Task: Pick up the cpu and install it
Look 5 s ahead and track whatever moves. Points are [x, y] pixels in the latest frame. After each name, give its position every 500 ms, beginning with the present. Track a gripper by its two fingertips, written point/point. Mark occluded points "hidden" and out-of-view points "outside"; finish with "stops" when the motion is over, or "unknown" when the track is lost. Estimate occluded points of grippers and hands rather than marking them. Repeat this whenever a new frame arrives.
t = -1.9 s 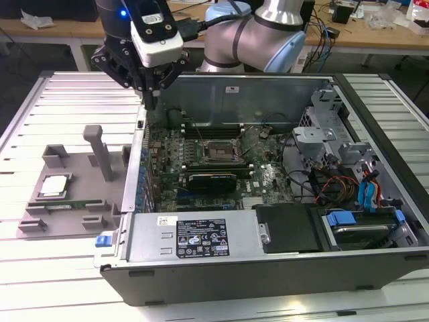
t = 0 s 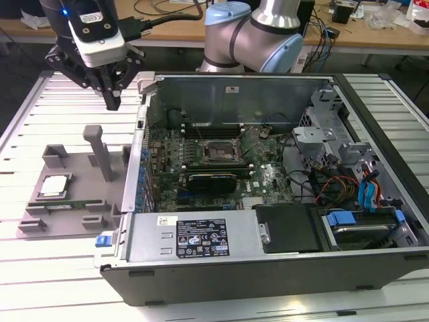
gripper: [116, 110]/[115, 110] [104, 110]/[103, 110] [93, 110]/[93, 110] [83, 111]/[82, 111] [76, 111]/[76, 111] [67, 111]/[67, 111] [59, 112]/[58, 112] [47, 112]/[46, 112] [39, 112]/[39, 112] [32, 113]/[31, 113] [26, 113]/[26, 113]

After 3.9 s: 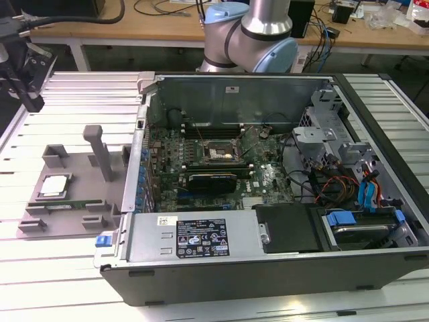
gripper: [40, 112]/[40, 112] [33, 112]/[33, 112] [27, 113]/[27, 113] [21, 113]/[20, 113] [14, 113]/[14, 113] [7, 113]/[6, 113] outside outside outside outside outside

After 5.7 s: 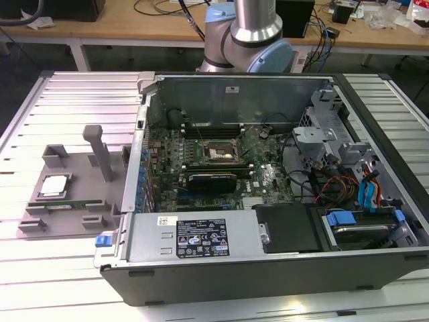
gripper: outside outside outside outside outside [6, 114]/[5, 114] [15, 114]/outside [20, 114]/outside [21, 116]/outside [22, 118]/outside [24, 120]/outside

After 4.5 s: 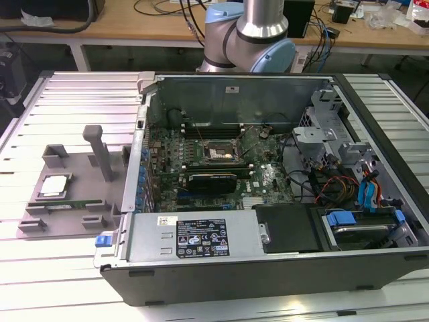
gripper: [22, 118]/outside [24, 120]/outside [25, 122]/outside [27, 125]/outside [29, 128]/[1, 127] [31, 131]/[3, 131] [32, 133]/[4, 133] [33, 135]/[6, 134] [35, 138]/[8, 137] [36, 139]/[9, 138] [37, 141]/[10, 140]

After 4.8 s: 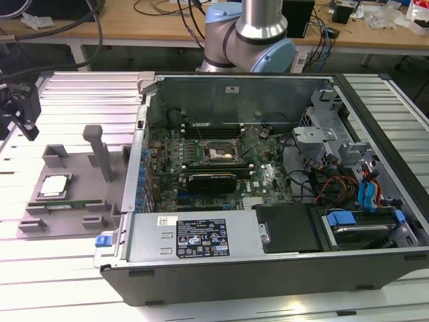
gripper: [36, 140]/[9, 139] [38, 142]/[11, 142] [39, 144]/[13, 144] [40, 146]/[14, 145] [41, 147]/[15, 147] [42, 149]/[16, 149] [44, 152]/[19, 152] [47, 157]/[22, 157] [48, 159]/[23, 158] [49, 160]/[25, 160] [50, 162]/[26, 161]

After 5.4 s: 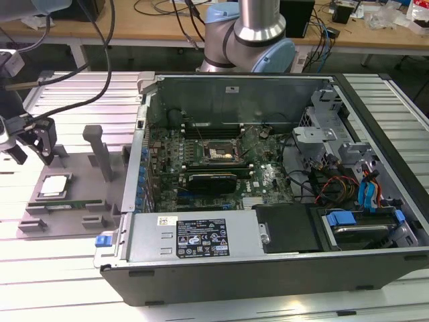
gripper: [51, 163]/[27, 163] [52, 165]/[28, 165] [53, 167]/[30, 166] [54, 168]/[31, 168] [55, 170]/[32, 169] [56, 171]/[33, 171] [56, 172]/[33, 172] [57, 173]/[34, 173] [58, 174]/[35, 173] stops

